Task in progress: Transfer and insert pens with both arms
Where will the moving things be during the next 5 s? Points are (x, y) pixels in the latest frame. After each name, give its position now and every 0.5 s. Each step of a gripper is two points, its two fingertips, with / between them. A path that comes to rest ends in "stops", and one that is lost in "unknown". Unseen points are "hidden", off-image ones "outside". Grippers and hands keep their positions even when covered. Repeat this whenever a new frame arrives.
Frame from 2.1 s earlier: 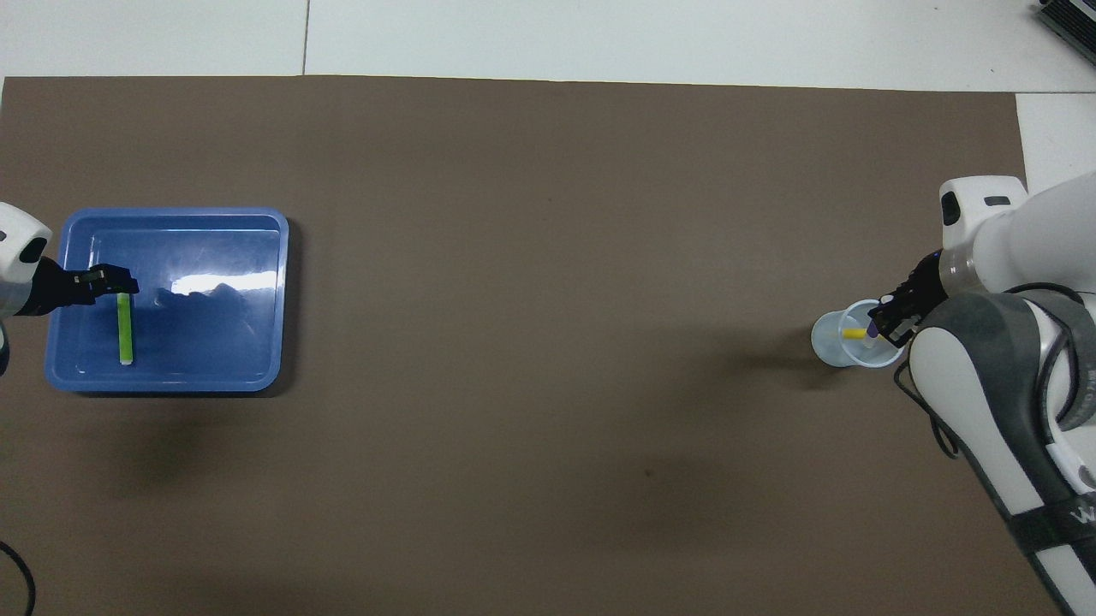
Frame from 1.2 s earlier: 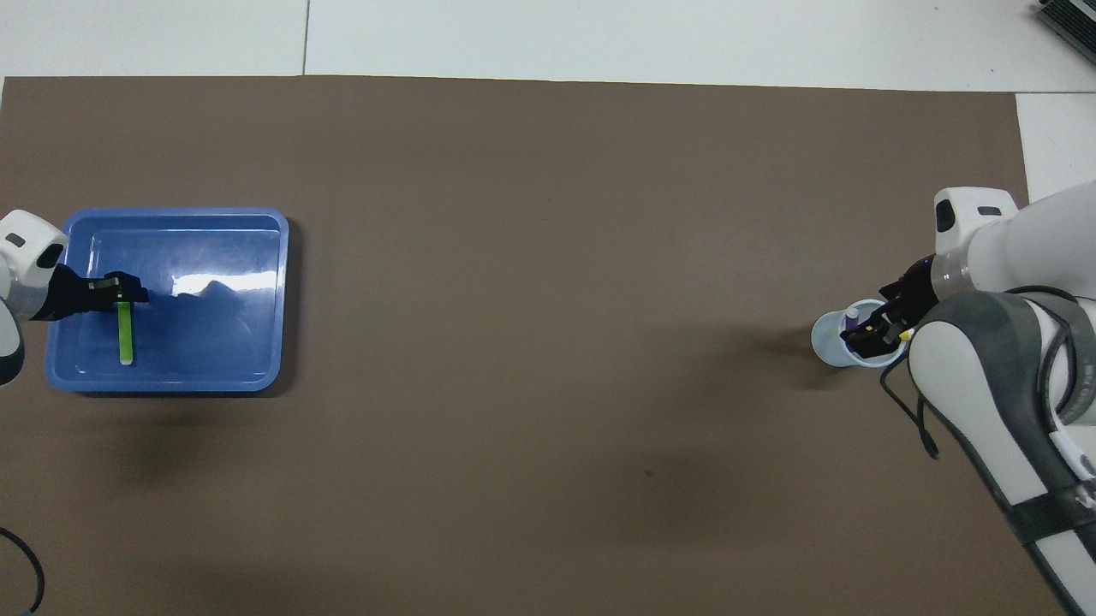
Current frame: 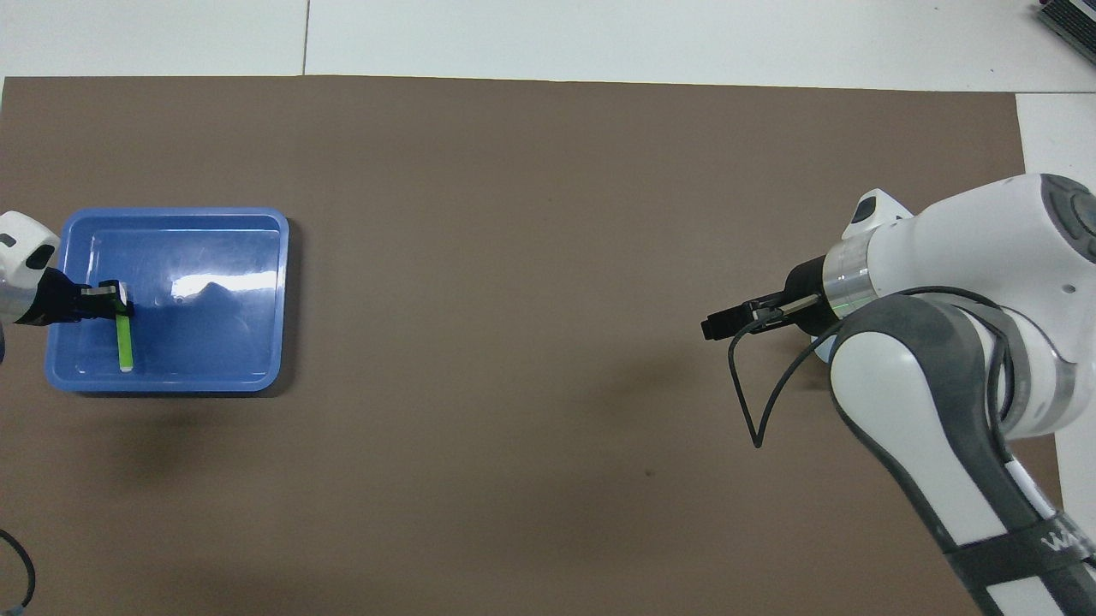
green pen: (123, 330) (120, 320) (120, 311) (143, 296) (186, 274) (226, 264) (275, 281) (295, 302) (296, 318) stops
robot's left gripper: (126, 308)/(115, 311) (121, 297)/(110, 301) (118, 283)/(107, 289) (136, 267)/(127, 277) (185, 250)/(178, 263) (212, 251)/(209, 267) (257, 272)/(256, 288) (278, 294)/(277, 310) (277, 309)/(276, 325) stops
robot's right gripper: (763, 316)/(705, 331) (715, 328)/(654, 331) (684, 339)/(621, 332) (640, 331)/(582, 306) (551, 342)/(494, 303) (480, 346)/(433, 293) (438, 363)/(393, 307) (395, 356)/(354, 296) (369, 321)/(339, 275) (332, 341)/(299, 297) (326, 331)/(302, 299)

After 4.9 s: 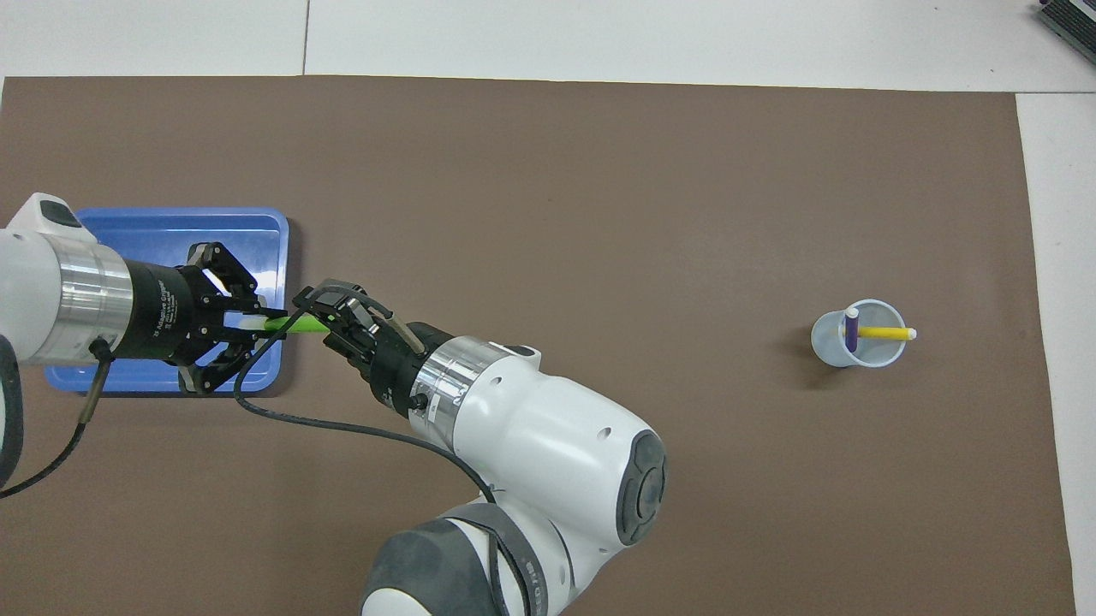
green pen: (293, 323) (289, 322) (286, 320) (318, 311) (388, 318) (533, 347) (632, 364) hidden hidden (865, 344) (857, 338)
robot's left gripper: (277, 315)/(276, 331) (274, 313)/(273, 329) (272, 312)/(271, 328) (275, 298)/(272, 346) (271, 291)/(259, 355) (197, 306)/(165, 359) (127, 326)/(69, 362) (82, 316)/(0, 347) (74, 291)/outside (110, 289)/(21, 309) (106, 272)/(16, 291)
robot's right gripper: (328, 334)/(300, 297) (321, 325)/(307, 306) (319, 323)/(310, 311) (331, 309)/(322, 298) (393, 307)/(381, 301) (551, 321)/(539, 323) (727, 347)/(715, 354) (843, 328)/(835, 339) (880, 320)/(874, 333) (885, 326)/(879, 338) (883, 311)/(862, 348)

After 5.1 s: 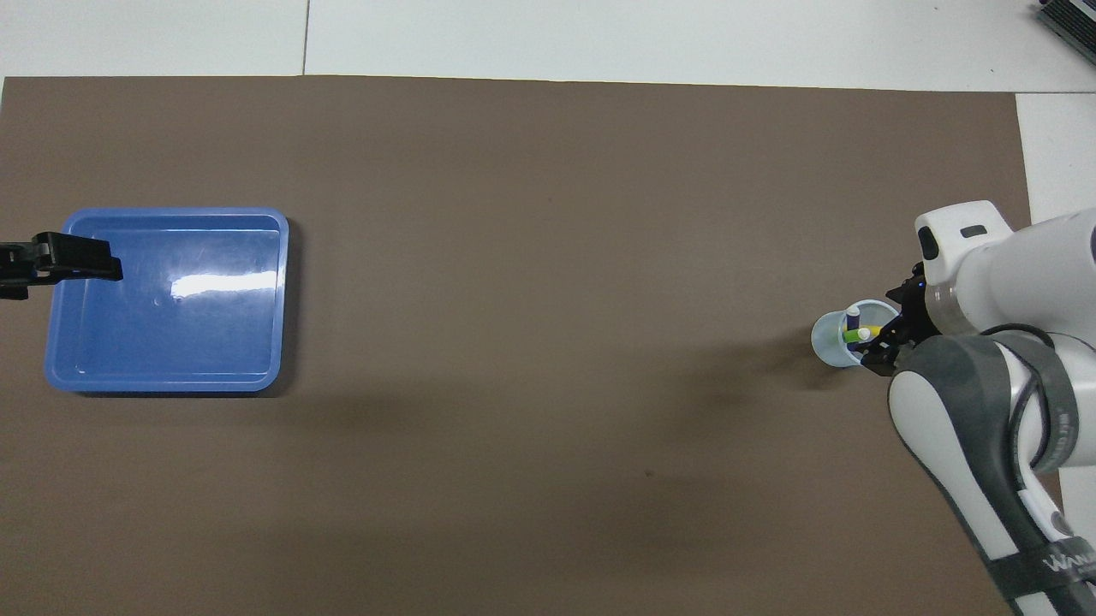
robot's left gripper: (110, 268)/(21, 287) (94, 230)/outside (101, 231)/(7, 248) (102, 235)/(7, 245) (102, 235)/(7, 245) (104, 253)/(10, 262) stops
robot's right gripper: (891, 300)/(864, 348) (919, 325)/(867, 376) (931, 335)/(865, 377) (911, 322)/(843, 360) (896, 314)/(824, 344) (904, 313)/(831, 340) (907, 311)/(834, 338) (912, 309)/(838, 335) (915, 305)/(840, 329) (981, 300)/(899, 315) (997, 293)/(913, 307)

